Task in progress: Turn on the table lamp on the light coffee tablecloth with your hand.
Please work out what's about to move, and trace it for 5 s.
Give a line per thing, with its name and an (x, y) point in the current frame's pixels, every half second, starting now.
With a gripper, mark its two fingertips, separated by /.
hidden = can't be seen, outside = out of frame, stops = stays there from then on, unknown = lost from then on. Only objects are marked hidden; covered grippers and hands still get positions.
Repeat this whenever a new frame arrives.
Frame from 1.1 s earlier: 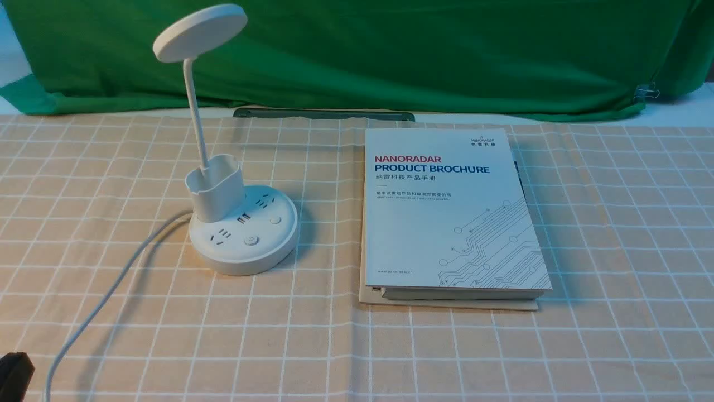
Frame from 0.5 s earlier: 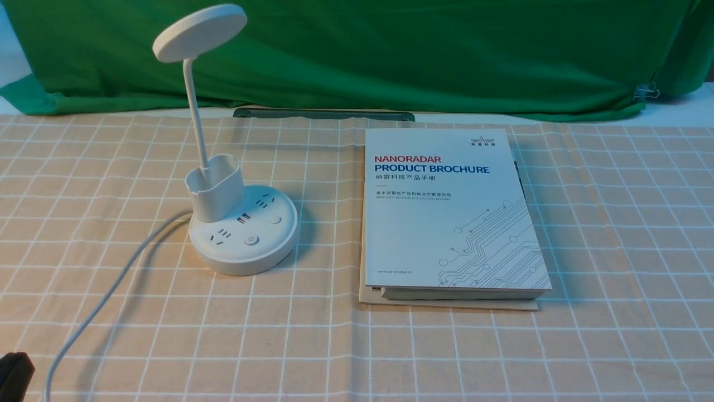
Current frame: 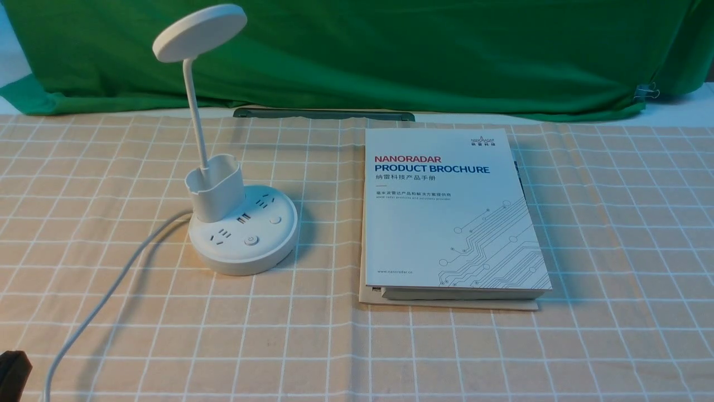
robot's left gripper: (12, 364)/(15, 364) outside outside (179, 267)/(180, 266) (279, 228)/(279, 228) (289, 217)/(289, 217) (291, 218)/(291, 218) (298, 222)/(299, 222) (303, 207)/(304, 207) (283, 225)/(283, 225) (130, 222)/(131, 222)

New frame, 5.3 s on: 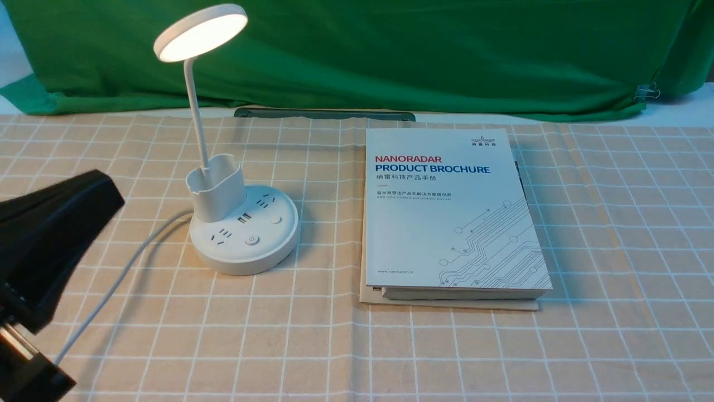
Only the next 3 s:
robot's left gripper: (106, 195)/(107, 196) outside (8, 370)/(9, 370) (11, 370)/(11, 370) (8, 369)/(8, 369) outside/(0, 364) outside/(0, 364)

